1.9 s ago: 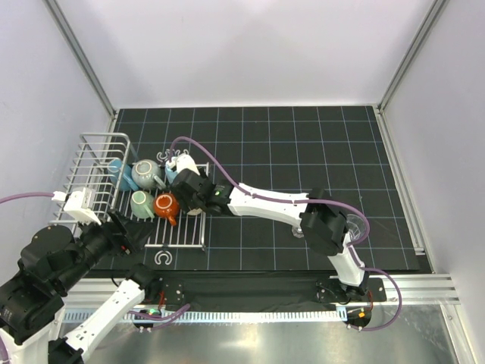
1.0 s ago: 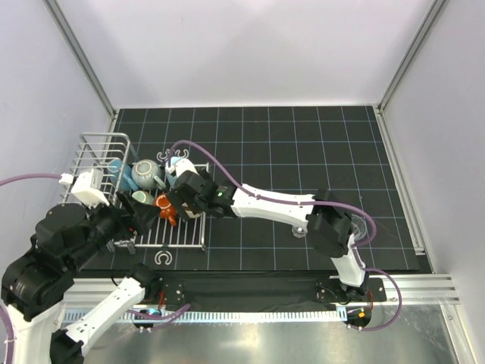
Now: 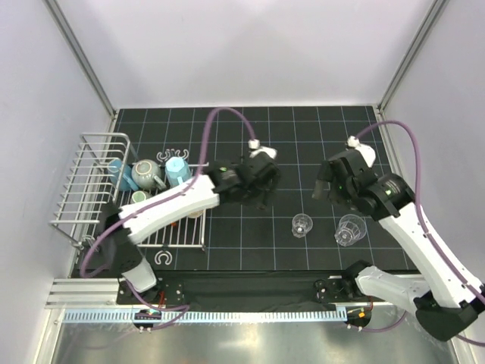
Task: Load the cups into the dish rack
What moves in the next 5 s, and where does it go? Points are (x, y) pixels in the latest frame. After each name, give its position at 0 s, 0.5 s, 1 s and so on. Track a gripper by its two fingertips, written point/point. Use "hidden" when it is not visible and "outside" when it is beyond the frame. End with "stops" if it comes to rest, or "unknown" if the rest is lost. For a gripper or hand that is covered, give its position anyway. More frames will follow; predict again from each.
small clear glass: (302, 225) (302, 225) (302, 225) (300, 222) (295, 215) (255, 160) (247, 151) (244, 157) (244, 164) (229, 170) (189, 187)
robot's left gripper: (247, 199)/(269, 205) (267, 206)/(286, 215) (217, 178)/(243, 181) (217, 176)/(241, 179) (216, 171)/(245, 173) (214, 169)/(236, 168) (222, 161)/(240, 162) (228, 158)/(245, 158) (231, 159)/(245, 158) (233, 161)/(241, 160) (175, 184)/(189, 181)
robot's right gripper: (318, 192)/(348, 200) (320, 217)/(343, 226) (293, 214)/(308, 217) (286, 222)/(297, 223) (288, 216)/(288, 216) (257, 157)/(257, 157) (253, 146)/(253, 146) (251, 153)/(250, 153) (250, 159)/(249, 160) (250, 158)/(246, 163) (255, 174)/(270, 182)

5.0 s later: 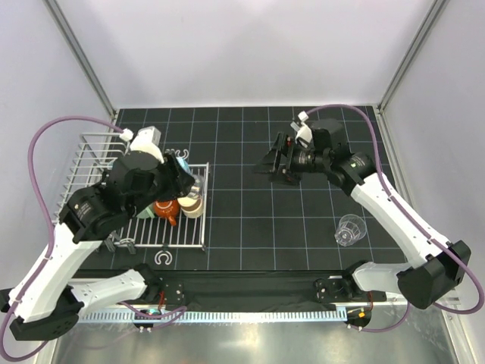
small clear glass: (190, 186) (163, 220) (153, 229) (156, 225) stops
large clear glass: (350, 230) (350, 230) (350, 230) (350, 230) (350, 230) (350, 230) (350, 230) (337, 216) (310, 186) (274, 171) (255, 170)
robot's left gripper: (179, 181)/(193, 179) (149, 214)/(164, 209) (139, 226)/(152, 219) (146, 222)/(158, 214) (146, 225)/(160, 216) (144, 225)/(168, 208) (164, 207)/(188, 192) (205, 201)/(228, 192) (226, 183)/(246, 175) (236, 171)/(248, 168) (238, 174)/(249, 172)
robot's right gripper: (253, 171)/(267, 179) (261, 192)/(279, 199) (263, 194)/(280, 201) (264, 195)/(282, 202) (265, 196)/(284, 204) (283, 197)/(306, 203) (328, 209)/(351, 217) (339, 226)/(345, 228) (317, 191)/(318, 191) (273, 167)/(273, 167) (266, 167)/(265, 167)

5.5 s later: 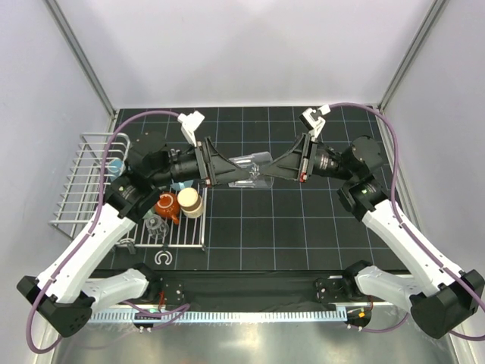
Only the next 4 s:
large clear glass: (251, 171) (205, 185) (177, 219) (183, 219) (186, 221) (187, 225) stops
robot's left gripper: (242, 176)/(249, 174) (191, 191)/(209, 187) (164, 225)/(184, 221) (173, 221)/(192, 218) (176, 223)/(195, 221) (178, 227)/(196, 225) (177, 228)/(197, 224) (171, 222)/(198, 217) (179, 209)/(205, 199)
robot's right gripper: (261, 170)/(260, 170) (268, 170)/(286, 176) (272, 178)/(292, 185) (275, 184)/(296, 191) (275, 184)/(296, 191) (275, 185)/(296, 192) (273, 186)/(293, 193) (272, 188)/(293, 194) (277, 198)/(299, 204)

